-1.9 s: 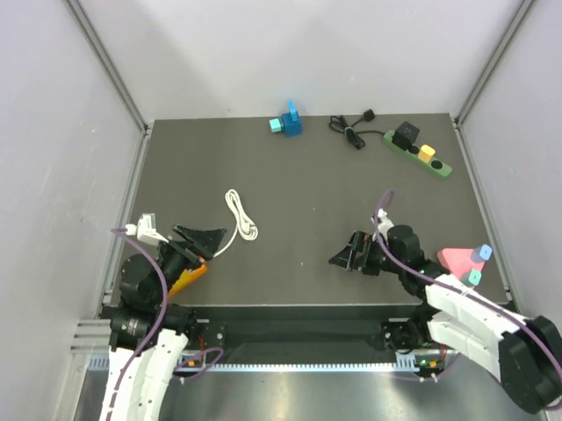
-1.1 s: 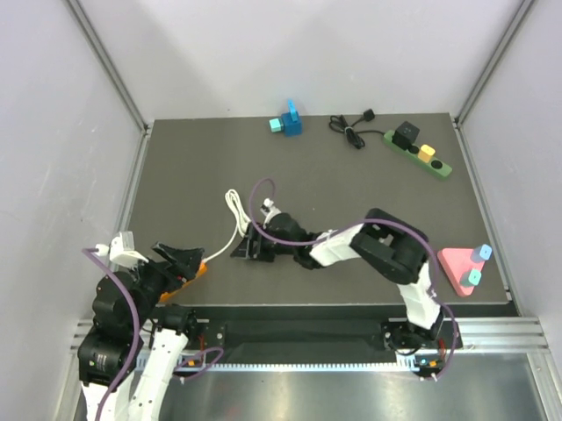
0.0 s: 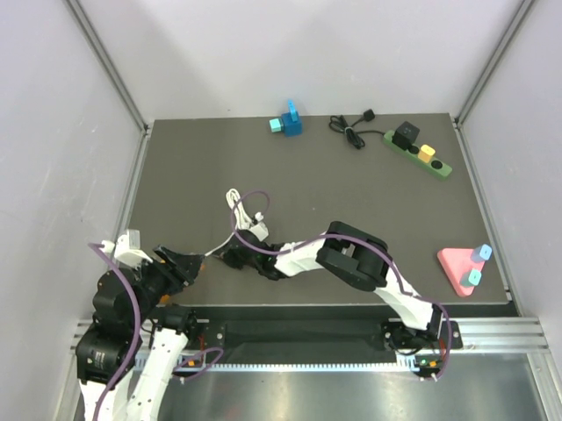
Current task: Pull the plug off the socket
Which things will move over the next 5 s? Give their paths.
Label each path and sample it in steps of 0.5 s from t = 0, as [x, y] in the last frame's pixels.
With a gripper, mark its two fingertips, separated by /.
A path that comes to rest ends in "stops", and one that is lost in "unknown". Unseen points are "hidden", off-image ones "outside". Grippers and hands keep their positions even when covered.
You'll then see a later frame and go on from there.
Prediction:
orange power strip: [180, 278] [179, 278] [178, 278] [181, 274] [186, 269] [233, 240] [237, 239] stops
bundled white cord: [241, 215] [239, 213] [239, 211] [245, 209] [254, 207] [305, 199] [314, 199] stops
large yellow cube plug: hidden hidden [173, 268] [175, 265] [180, 261] [229, 233] [234, 231] stops
robot's left gripper: [189, 261]/[202, 254] [194, 262]/[207, 256] [199, 264]/[214, 258] [198, 260]/[214, 254] [199, 259]/[215, 253] [204, 260]/[216, 252] [210, 248]/[213, 245] [215, 238]/[215, 238] stops
robot's right gripper: [215, 252]/[215, 252] [229, 236]/[238, 238] [219, 214]/[240, 204] [239, 225]/[260, 213] [252, 218]/[264, 211] [306, 207]/[318, 202] [304, 196]/[332, 187] [274, 206]/[302, 195] [225, 225]/[253, 211] [230, 233]/[255, 221] [224, 237]/[249, 224]

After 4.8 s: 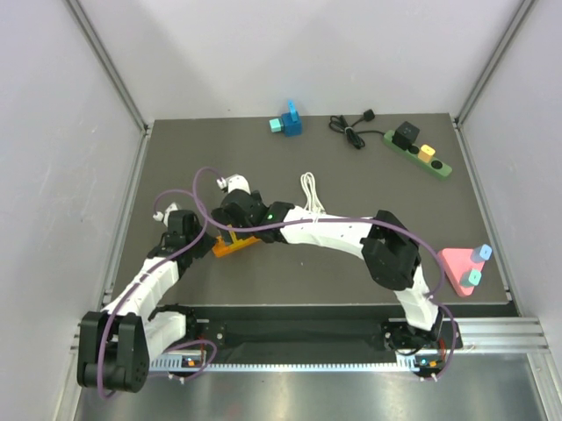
large yellow cube plug: [234, 232] [234, 232] hidden hidden hidden hidden hidden [263, 182] [267, 186] [270, 184] [272, 181]
robot's left gripper: [214, 242]/[214, 242] [214, 242]/[214, 242] [215, 242]/[215, 242] [215, 242]/[215, 242] [216, 241]/[216, 241] [219, 239]/[219, 239] [219, 239]/[219, 239] [223, 239]/[223, 239] [231, 241]/[231, 241] stops
robot's right gripper: [225, 235]/[250, 222] [223, 240]/[247, 227] [224, 234]/[241, 226] [224, 236]/[242, 227] [225, 233]/[242, 224] [230, 231]/[248, 223] [225, 213]/[244, 209] [251, 191]/[267, 189] [261, 189]/[274, 191] [267, 176]/[283, 179] [285, 166]/[310, 168]

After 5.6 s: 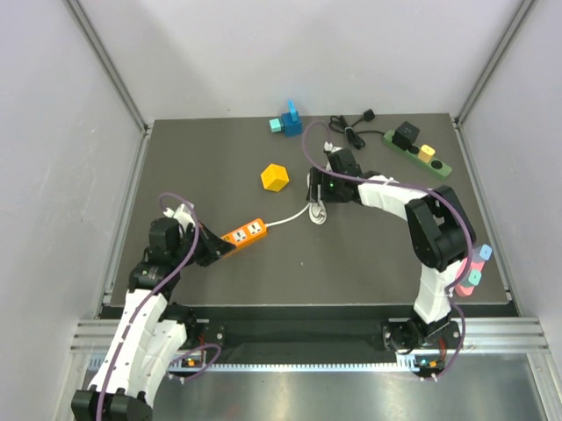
orange power strip: [241, 238] [238, 241] [205, 265] [182, 276] [178, 278] [178, 278] [176, 277] [176, 277] [176, 277] hidden hidden
bundled white cord: [316, 197] [311, 200] [282, 230] [243, 224] [239, 221] stops
robot's left gripper: [234, 247]/[234, 247] [234, 247]/[234, 247] [234, 244]/[234, 244] [230, 238]/[230, 238] [222, 234]/[222, 234] [256, 235]/[260, 233] [364, 243]/[368, 243] [386, 259]/[390, 259] [371, 257]/[375, 258] [354, 267]/[358, 268] [347, 268]/[350, 268]
robot's right gripper: [309, 198]/[328, 198] [310, 204]/[318, 204] [283, 238]/[290, 237] [241, 222]/[246, 221] [226, 197]/[238, 195] [297, 176]/[324, 175] [388, 207]/[421, 218] [445, 232]/[473, 255] [453, 236]/[474, 264] [471, 241]/[488, 271] [465, 246]/[481, 275]

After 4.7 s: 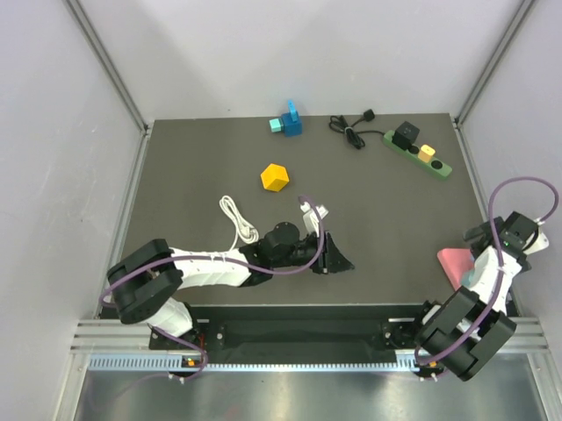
pink triangular socket: [461, 269] [455, 266] [437, 256] [426, 250] [428, 250] [428, 250] [426, 249] [416, 250] [406, 251] stops
light blue plug: hidden hidden hidden [444, 235] [445, 234] [445, 234] [444, 235] [433, 236] [423, 236] stops
mint green plug: [471, 278] [464, 274] [445, 264] [432, 258] [432, 257] [432, 257] [431, 257] [421, 257] [410, 258] stops
robot's left gripper: [351, 266]/[355, 266] [346, 268]/[350, 268] [362, 255]/[370, 256] [385, 244]/[394, 243] [400, 248]/[411, 245] [407, 249]/[417, 247] [414, 247]/[419, 245] [398, 250]/[403, 248] [389, 249]/[394, 247] stops
robot's right gripper: [470, 242]/[487, 271] [463, 244]/[479, 272] [429, 234]/[448, 258] [431, 217]/[454, 239] [440, 207]/[465, 229] [436, 211]/[461, 233] [434, 215]/[459, 237] [425, 220]/[449, 239] [415, 227]/[435, 243] [415, 231]/[429, 241] [422, 233]/[428, 237]

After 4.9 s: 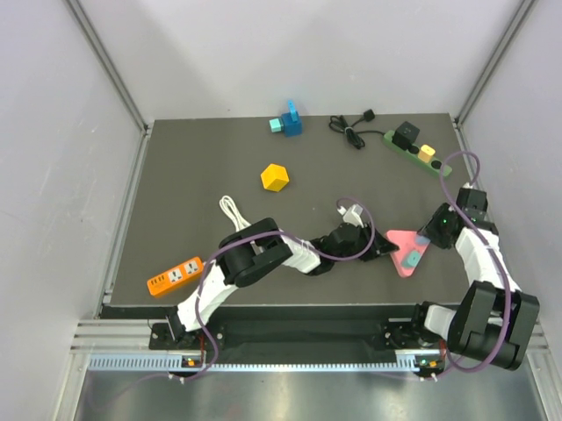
light blue plug: [424, 237] [430, 224] [429, 220] [414, 218] [352, 214] [296, 210] [274, 212] stops
robot's left gripper: [389, 249]/[395, 247] [388, 248]/[393, 246] [389, 248]/[395, 246] [373, 251]/[393, 248] [309, 257]/[329, 256] [252, 241]/[272, 237] [239, 248]/[260, 243] [246, 251]/[267, 247] [286, 256]/[303, 254] [358, 261]/[372, 262] [380, 258]/[391, 257]
robot's right gripper: [421, 233]/[427, 238] [429, 219]/[435, 224] [427, 215]/[433, 219] [414, 213]/[420, 217] [345, 210]/[350, 211] [288, 205]/[293, 206] [268, 209]/[273, 210] [262, 201]/[285, 203] [328, 178]/[357, 184] [400, 200]/[431, 214] [405, 214]/[436, 227]

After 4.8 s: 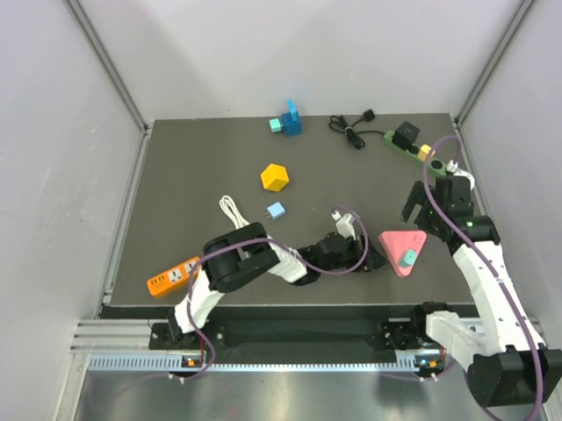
pink triangular socket: [402, 252] [402, 252] [403, 251] [403, 251] [398, 248] [395, 246] [394, 246] [393, 246] [393, 246] [412, 255] [426, 261]
mint green plug: [407, 258] [407, 258] [408, 258] [409, 258] [403, 255] [399, 253] [398, 253] [396, 254] [401, 237] [416, 226] [420, 226]
robot's left gripper: [376, 261]/[388, 261] [381, 254]/[391, 252] [386, 251]/[395, 248] [390, 250]/[396, 247] [382, 245]/[388, 243] [379, 245]/[385, 242] [379, 244]/[385, 242] [378, 244]/[383, 242] [378, 246]/[383, 244] [395, 255]/[401, 253] [416, 261]/[422, 259]
robot's right gripper: [405, 214]/[436, 227] [403, 217]/[434, 230] [403, 219]/[433, 234] [404, 234]/[432, 252] [395, 245]/[420, 261] [394, 243]/[411, 253] [392, 245]/[404, 252] [394, 247]/[401, 251] [397, 226]/[404, 230] [420, 214]/[428, 218] [423, 214]/[431, 218]

